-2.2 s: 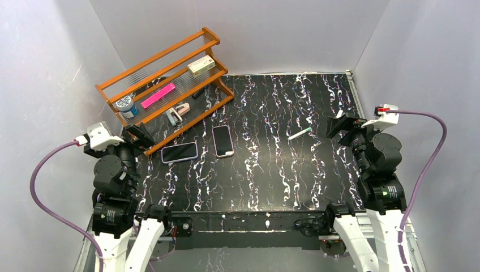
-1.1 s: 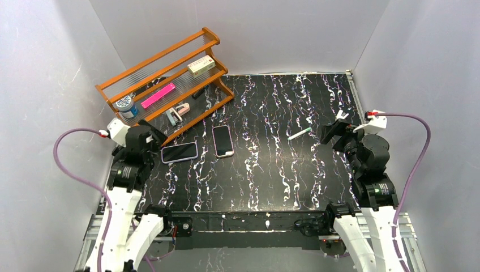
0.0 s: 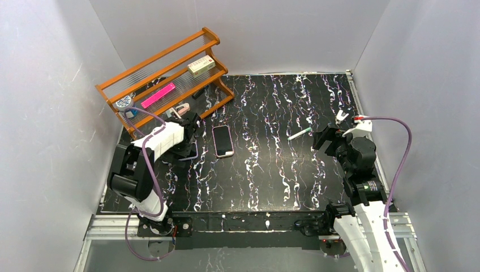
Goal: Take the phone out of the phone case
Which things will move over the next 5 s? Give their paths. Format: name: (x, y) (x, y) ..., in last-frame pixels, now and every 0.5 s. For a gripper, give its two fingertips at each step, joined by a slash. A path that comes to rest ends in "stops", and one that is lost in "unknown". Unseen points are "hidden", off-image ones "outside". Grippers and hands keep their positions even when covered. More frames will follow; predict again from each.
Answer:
black phone: (179, 153) (179, 153) (179, 153) (189, 158) (205, 166) (210, 169) (209, 169) (210, 168) (213, 172) (221, 170) (229, 164)
lavender phone case: (179, 153) (179, 153) (179, 153) (189, 158) (205, 166) (210, 169) (209, 169) (210, 168) (213, 172) (221, 170) (229, 164)
left gripper: (189, 144)/(182, 159) (189, 144)/(185, 161) (189, 144)/(185, 161) (201, 151)/(192, 166) (218, 162)/(202, 172) (222, 165)/(203, 170) (219, 160)/(201, 166) (219, 157)/(200, 163) (222, 161)/(202, 168) (228, 159)/(208, 169) (232, 154)/(216, 166)
right gripper: (315, 133)/(314, 149) (313, 133)/(313, 149) (311, 134)/(312, 151) (309, 134)/(310, 151) (307, 135)/(309, 152) (304, 136)/(307, 152) (301, 138)/(305, 154) (294, 141)/(300, 156) (281, 148)/(292, 160) (265, 159)/(281, 168) (255, 166)/(271, 175)

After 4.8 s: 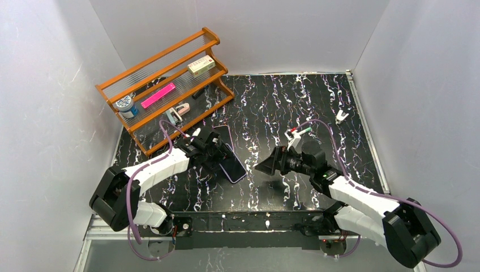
black phone: (229, 164) (229, 165) (229, 165) (229, 165) (229, 166) (232, 163) (234, 159) (234, 154) (238, 138) (247, 125) (248, 120)
lavender phone case: (229, 164) (229, 165) (229, 165) (229, 165) (229, 166) (232, 163) (234, 159) (234, 154) (238, 138) (247, 125) (248, 120)
left gripper: (232, 154)/(216, 165) (232, 154)/(216, 166) (239, 156)/(221, 165) (242, 156)/(223, 166) (241, 155)/(222, 168) (242, 154)/(226, 166) (243, 152)/(229, 164) (242, 149)/(231, 160) (239, 135)/(231, 143) (243, 118)/(237, 125) (249, 114)/(241, 120)
right gripper: (254, 167)/(271, 175) (256, 165)/(271, 174) (263, 163)/(276, 175) (265, 167)/(277, 178) (261, 171)/(274, 180) (253, 172)/(267, 178) (247, 170)/(261, 175) (245, 163)/(251, 168) (247, 151)/(253, 156) (255, 139)/(261, 144) (256, 135)/(262, 140)

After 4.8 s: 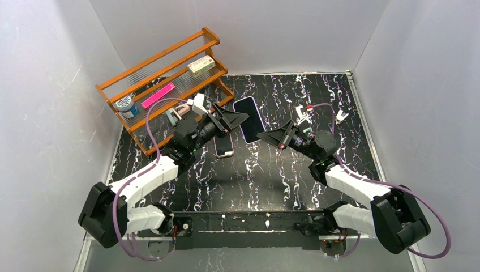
black phone: (249, 120) (245, 121) (243, 118) (240, 113) (240, 111) (242, 111) (241, 110) (240, 111) (238, 113) (238, 117) (240, 119)
lavender phone case: (249, 120) (245, 121) (243, 118) (240, 113) (240, 111) (242, 111) (241, 110) (240, 111) (238, 113) (238, 117) (240, 119)
left gripper: (249, 116)/(241, 121) (248, 111)/(241, 117) (247, 111)/(241, 117) (243, 107)/(237, 114) (242, 105)/(236, 112) (243, 105)/(237, 112) (242, 103)/(236, 110) (242, 104)/(236, 111) (242, 107)/(236, 113) (244, 112)/(238, 116) (247, 115)/(240, 119)
right gripper: (257, 135)/(263, 140) (254, 135)/(260, 140) (253, 133)/(259, 138) (250, 134)/(256, 138) (247, 133)/(253, 138) (245, 131)/(252, 137) (244, 131)/(251, 136) (243, 134)/(248, 139) (247, 137)/(247, 146) (250, 140)/(249, 153) (250, 140)/(247, 153)

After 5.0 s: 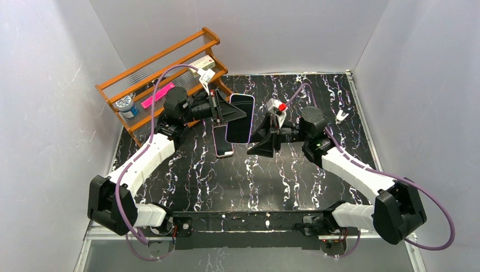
black phone: (240, 119) (241, 120) (241, 121) (241, 120) (239, 112) (238, 108) (238, 106) (239, 107) (239, 108) (240, 107) (245, 107)
lavender phone case: (240, 119) (241, 120) (241, 121) (241, 120) (239, 112) (238, 108) (238, 106) (239, 107) (239, 108) (240, 107) (245, 107)
left gripper: (247, 115)/(240, 119) (247, 116)/(241, 120) (248, 118)/(241, 121) (248, 116)/(241, 120) (246, 106)/(239, 111) (244, 102)/(238, 108) (243, 99)/(237, 105) (243, 100)/(238, 106) (243, 101)/(238, 107) (245, 100)/(239, 106) (251, 100)/(245, 107)
right gripper: (250, 140)/(247, 153) (248, 138)/(245, 147) (248, 140)/(245, 148) (247, 137)/(245, 144) (248, 129)/(245, 136) (252, 130)/(256, 135) (252, 127)/(258, 132) (252, 125)/(258, 131) (256, 128)/(262, 134) (254, 126)/(260, 132) (252, 124)/(258, 130)

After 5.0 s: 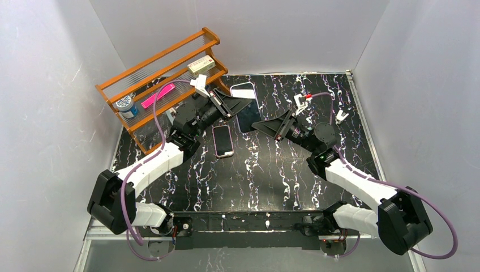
black phone: (246, 107) (248, 103) (251, 99) (252, 98) (253, 97) (254, 97) (255, 97) (254, 99) (255, 102) (254, 107) (261, 113)
lavender phone case: (246, 107) (248, 103) (251, 99) (252, 98) (253, 97) (254, 97) (255, 96) (254, 98) (251, 97) (240, 89) (238, 92)
left gripper: (252, 100)/(245, 107) (250, 109)/(244, 115) (248, 119)/(242, 124) (248, 124)/(243, 129) (250, 124)/(244, 130) (252, 123)/(246, 129) (251, 121)/(246, 127) (248, 115)/(245, 122) (244, 112)/(243, 119) (237, 103)/(235, 110) (237, 104)/(234, 110)
right gripper: (252, 124)/(258, 130) (254, 120)/(260, 126) (255, 115)/(261, 121) (256, 113)/(262, 119) (256, 112)/(262, 118) (257, 112)/(263, 118) (257, 112)/(263, 118) (257, 114)/(263, 120) (258, 117)/(264, 123) (259, 123)/(264, 129) (264, 127)/(270, 133)

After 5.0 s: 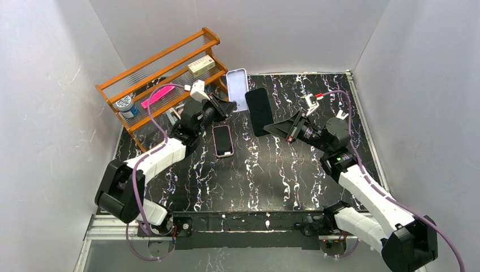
black phone: (259, 112) (280, 122) (275, 134) (271, 134) (267, 132) stops
lavender phone case: (238, 90) (245, 119) (250, 133) stops
left gripper: (237, 103)/(233, 109) (242, 130)/(239, 134) (246, 140)/(242, 145) (249, 140)/(244, 145) (247, 137)/(242, 142) (234, 135)/(227, 140) (223, 134)/(215, 140) (221, 135)/(212, 142) (218, 135)/(208, 142) (231, 135)/(210, 138) (235, 136)/(211, 139)
right gripper: (263, 127)/(269, 132) (280, 134)/(285, 140) (276, 143)/(281, 148) (272, 141)/(276, 146) (268, 139)/(273, 144) (268, 137)/(274, 143) (268, 136)/(275, 143) (269, 136)/(277, 144) (275, 137)/(280, 144) (289, 130)/(292, 143) (291, 132)/(294, 146)

